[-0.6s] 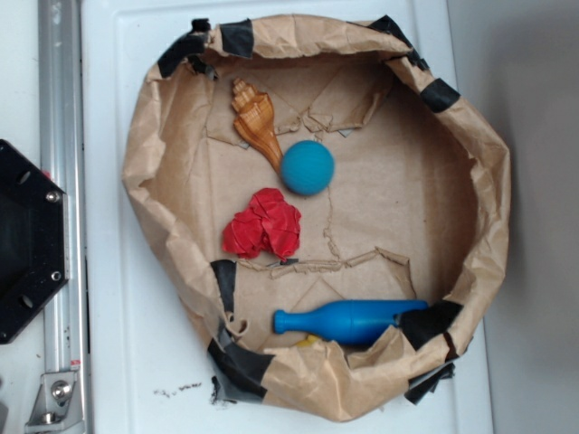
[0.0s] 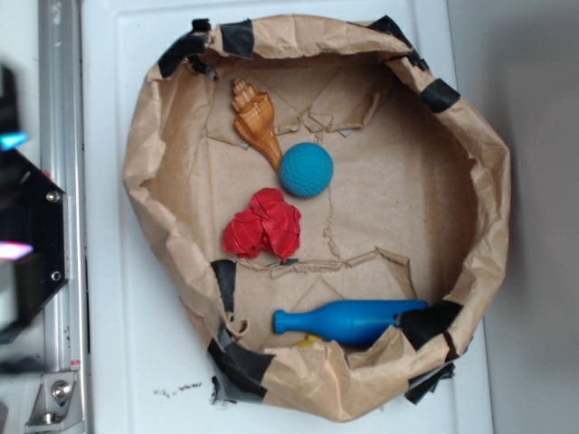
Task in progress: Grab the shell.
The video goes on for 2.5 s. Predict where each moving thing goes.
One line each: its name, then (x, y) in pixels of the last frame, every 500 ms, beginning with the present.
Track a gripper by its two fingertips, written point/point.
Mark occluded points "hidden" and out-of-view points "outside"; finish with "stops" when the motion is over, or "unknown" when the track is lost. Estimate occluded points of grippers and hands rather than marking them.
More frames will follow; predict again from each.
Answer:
orange-brown spiral shell: (257, 122) (257, 122) (257, 122) (260, 129) (289, 138) (358, 124)
teal dimpled ball: (306, 169) (306, 169) (306, 169) (312, 166) (348, 154) (356, 151)
black robot gripper: (22, 141)/(27, 250) (226, 118)/(174, 162) (282, 118)/(217, 147) (276, 109)/(232, 134) (289, 114)/(262, 145) (348, 99)/(329, 136)

